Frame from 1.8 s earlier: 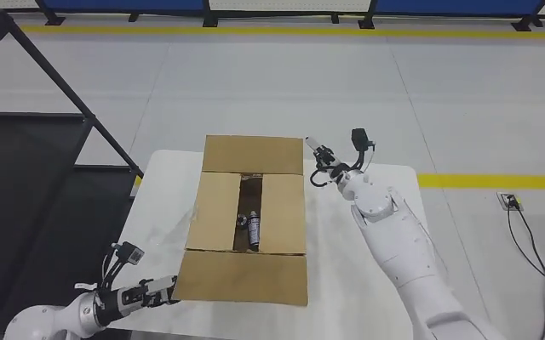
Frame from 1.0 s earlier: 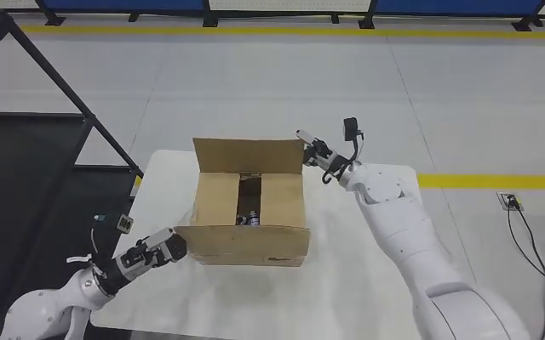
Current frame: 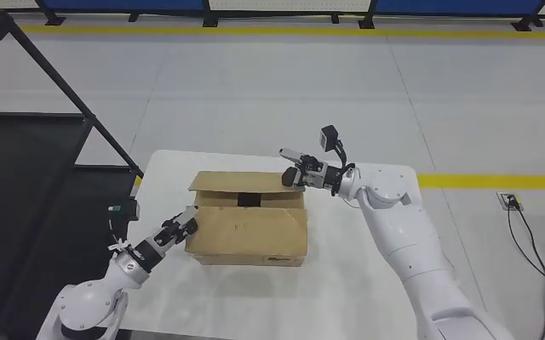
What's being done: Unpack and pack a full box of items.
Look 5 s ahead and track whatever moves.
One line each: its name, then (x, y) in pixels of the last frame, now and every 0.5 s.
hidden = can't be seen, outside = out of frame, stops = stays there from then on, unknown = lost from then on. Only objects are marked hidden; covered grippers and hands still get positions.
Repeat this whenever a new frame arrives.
robot's left gripper: (190, 217) (190, 217) (195, 213) (177, 202) (107, 217) (132, 229) (159, 232) (180, 226) (159, 227) (168, 232) (172, 220)
robot's right gripper: (286, 165) (281, 179) (282, 179) (279, 191) (277, 192) (275, 192) (276, 194) (272, 194) (270, 193) stops

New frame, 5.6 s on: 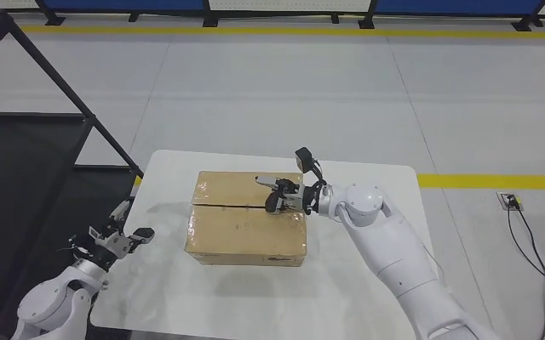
clear tape strip: (169, 212) (169, 212) (173, 211) (162, 207) (151, 203) (137, 196) (142, 190) (165, 182) (207, 181) (226, 191) (226, 192)
robot's left gripper: (136, 220) (157, 223) (173, 204) (150, 190) (127, 189) (117, 186) (121, 180) (152, 179) (189, 183) (211, 185) (145, 177)
robot's right gripper: (266, 191) (266, 190) (266, 191) (266, 193) (267, 189) (268, 189) (271, 191) (277, 188) (316, 186) (342, 198) (331, 188)

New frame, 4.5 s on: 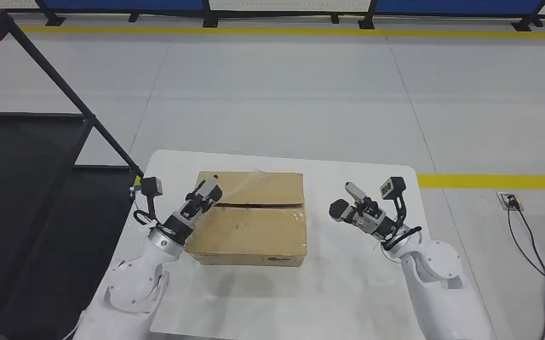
robot's left gripper: (211, 185) (147, 175) (154, 184) (211, 167) (218, 165) (245, 159) (260, 160) (262, 162) (265, 168) (250, 164) (261, 167)
robot's right gripper: (342, 197) (331, 188) (332, 189) (349, 192) (348, 193) (368, 200) (372, 203) (370, 202) (367, 200) (367, 199) (373, 201)

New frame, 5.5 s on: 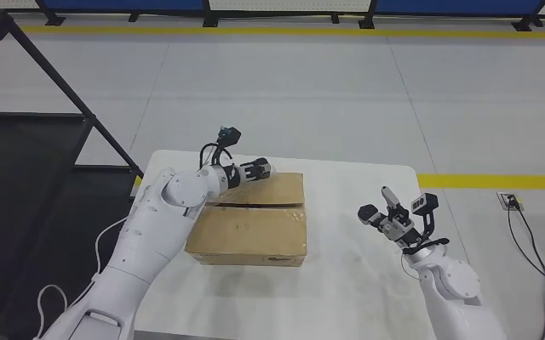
clear tape strip: (231, 190) (232, 193) (233, 197) (234, 201) (238, 204) (238, 204) (238, 204) (238, 205) (238, 206) stops
robot's left gripper: (265, 167) (269, 167) (273, 176) (279, 189) (284, 193) (282, 190) (223, 145) (170, 161) (158, 158) (151, 159) (148, 166)
robot's right gripper: (375, 201) (372, 199) (370, 199) (370, 200) (371, 202) (370, 201) (333, 185) (295, 180) (286, 192) (273, 197) (246, 197)

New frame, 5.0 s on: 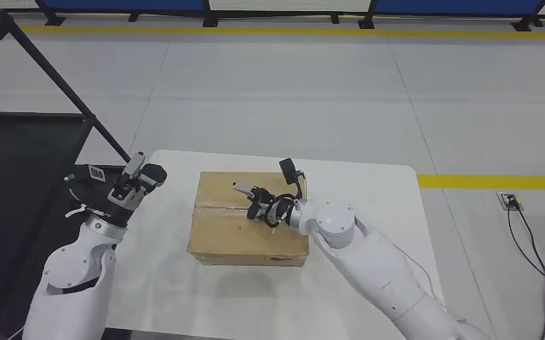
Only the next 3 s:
robot's right gripper: (246, 197) (220, 198) (200, 200) (211, 198) (244, 193) (276, 194) (293, 197)

